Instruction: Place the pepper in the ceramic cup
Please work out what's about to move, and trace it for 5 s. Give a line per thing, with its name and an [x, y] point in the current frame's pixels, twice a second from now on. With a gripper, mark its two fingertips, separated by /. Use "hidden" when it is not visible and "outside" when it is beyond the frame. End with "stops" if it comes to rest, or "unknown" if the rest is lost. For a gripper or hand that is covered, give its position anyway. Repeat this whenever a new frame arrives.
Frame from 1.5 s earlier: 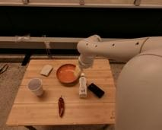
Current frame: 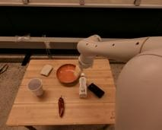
robot's right gripper: [76, 76]/[89, 67] [76, 76]/[89, 67] [76, 76]/[89, 67] [76, 76]/[89, 67] [73, 80]/[87, 70] [62, 96]/[77, 83] [52, 109]/[67, 93] [52, 110]/[65, 95] [52, 110]/[66, 96] [54, 110]/[66, 98] [58, 107]/[63, 102]

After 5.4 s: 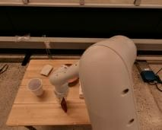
red chili pepper: [63, 103] [54, 95] [45, 87] [32, 80] [30, 79] [31, 82] [31, 82] [36, 86] stops
robot's right gripper: [62, 102]/[63, 101] [59, 94]/[60, 93] [44, 84]/[45, 83] [30, 77]/[31, 76] [27, 76]/[28, 75] [24, 82]/[31, 74] [21, 86]/[33, 72] stops

